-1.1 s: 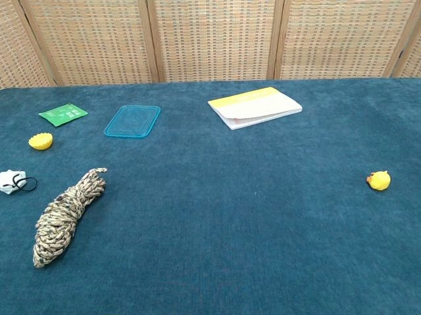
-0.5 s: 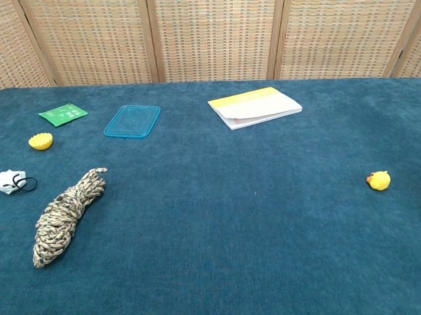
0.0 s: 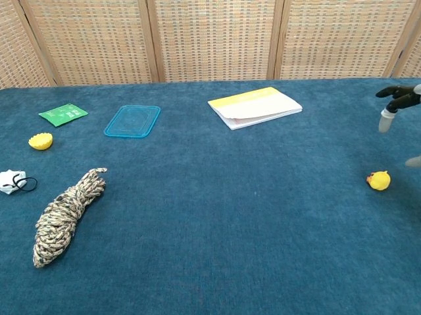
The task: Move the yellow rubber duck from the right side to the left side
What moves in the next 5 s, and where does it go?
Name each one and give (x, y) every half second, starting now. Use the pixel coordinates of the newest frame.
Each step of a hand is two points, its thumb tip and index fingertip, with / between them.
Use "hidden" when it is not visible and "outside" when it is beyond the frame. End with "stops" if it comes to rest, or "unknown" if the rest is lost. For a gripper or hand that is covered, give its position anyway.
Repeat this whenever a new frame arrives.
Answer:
yellow rubber duck: (379, 180) (379, 180) (379, 180) (378, 180) (375, 180) (357, 168) (276, 150) (201, 165) (202, 176) (205, 179) (205, 179)
right robot hand: (406, 163)/(382, 131) (386, 180)/(368, 154) (388, 190)/(372, 167) (385, 190)/(373, 172) (378, 189)/(369, 173) (360, 177)/(352, 161) (278, 157)/(271, 142) (205, 173)/(198, 156) (201, 182)/(187, 155) (243, 150)/(218, 104) (310, 95)/(275, 31)

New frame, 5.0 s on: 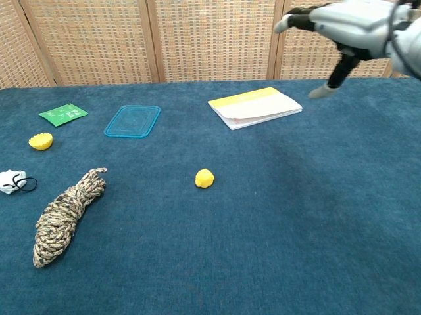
yellow rubber duck: (205, 179) (205, 179) (205, 179) (205, 179) (205, 179) (204, 177) (201, 172) (130, 123) (72, 115) (39, 127) (39, 135)
left robot hand: outside (0, 141)/(54, 77) (129, 156)/(182, 107) (174, 177)/(197, 160) (187, 182)/(209, 165) (194, 185)/(210, 170) (196, 179)/(206, 166) (125, 129)/(134, 117) (68, 121)/(77, 109) (36, 133)/(44, 121) (36, 140)/(42, 130)

